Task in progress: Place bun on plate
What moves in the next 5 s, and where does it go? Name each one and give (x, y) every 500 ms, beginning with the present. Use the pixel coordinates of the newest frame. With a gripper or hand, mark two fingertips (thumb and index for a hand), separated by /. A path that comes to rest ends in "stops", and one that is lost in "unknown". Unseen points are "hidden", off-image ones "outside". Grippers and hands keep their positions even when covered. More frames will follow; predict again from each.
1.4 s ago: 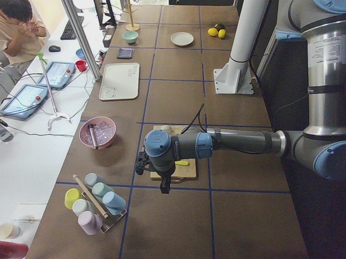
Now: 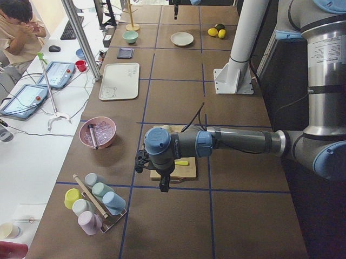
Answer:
round cream plate: (182, 39) (182, 39) (182, 39) (182, 39) (182, 40) (180, 42) (179, 45) (177, 61) (177, 72) (177, 78) (177, 78)
hand on the left: (30, 25)/(32, 24) (29, 25)/(31, 24) (29, 24)/(31, 24) (30, 24)/(33, 23) (35, 24)/(38, 24) (43, 28)/(46, 29) (51, 33)/(54, 33) (52, 31)/(55, 32) (52, 32)/(55, 33) (51, 34)/(55, 36) (51, 35)/(54, 36)
hand on the right: (35, 25)/(32, 23) (34, 25)/(32, 22) (34, 24)/(32, 22) (35, 24)/(33, 22) (41, 22)/(40, 20) (52, 18)/(53, 17) (64, 14)/(65, 13) (55, 23)/(58, 24) (53, 29)/(56, 30) (54, 31)/(57, 33) (54, 31)/(57, 33)
robot's right gripper: (176, 21)/(176, 18) (180, 31)/(180, 27) (183, 35)/(182, 30) (184, 36)/(183, 32) (184, 35)/(183, 35) (184, 35)/(184, 34) (180, 38)/(180, 38) (178, 55)/(178, 55) (178, 67)/(178, 67) (179, 70)/(179, 70) (173, 67)/(175, 63)

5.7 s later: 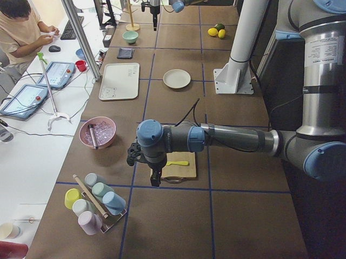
small white bun: hidden hidden hidden hidden hidden (167, 129) (166, 124) (163, 111) (161, 98) (163, 90) (169, 85)
hand on the right: (54, 31)/(57, 33) (54, 31)/(57, 33) (54, 31)/(56, 33) (54, 31)/(56, 33) (54, 31)/(56, 33) (54, 31)/(56, 33) (54, 31)/(57, 33) (54, 31)/(57, 33) (54, 31)/(57, 34) (55, 29)/(58, 30) (57, 24)/(60, 24)
robot's left gripper: (159, 183)/(163, 163) (152, 179)/(156, 160) (148, 173)/(154, 155) (152, 149)/(155, 134) (162, 137)/(163, 124) (167, 134)/(168, 123) (169, 135)/(170, 126) (169, 131)/(169, 127) (164, 109)/(164, 107) (170, 84)/(170, 82) (178, 79)/(178, 77)
robot's right gripper: (156, 32)/(156, 26) (165, 10)/(162, 5) (177, 3)/outside stops

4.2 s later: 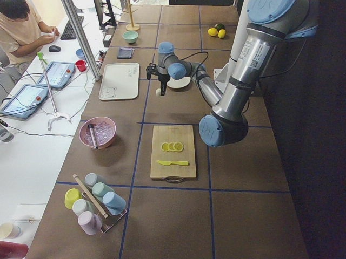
small white bun: (159, 92) (165, 88) (171, 83) (176, 79) stops
hand on the left: (51, 36)/(55, 37) (51, 34)/(55, 36) (50, 32)/(55, 35) (49, 31)/(55, 35) (49, 33)/(54, 36) (46, 37)/(49, 39) (40, 40)/(43, 41) (40, 36)/(44, 35) (36, 32)/(40, 31) (31, 28)/(36, 27) (29, 26)/(34, 25)
hand on the right: (54, 31)/(57, 34) (56, 27)/(59, 27) (58, 22)/(61, 21) (59, 19)/(62, 16) (58, 19)/(61, 16) (52, 26)/(55, 26) (42, 38)/(45, 41) (34, 30)/(39, 32) (34, 28)/(36, 31) (34, 26)/(33, 29) (34, 25)/(31, 29)
robot's left gripper: (163, 96)/(163, 94) (174, 79)/(174, 78) (178, 81)/(178, 79) (179, 82)/(179, 74) (176, 80)/(176, 72) (162, 101)/(166, 91) (148, 142)/(155, 127) (159, 179)/(164, 160) (162, 186)/(166, 166) stops

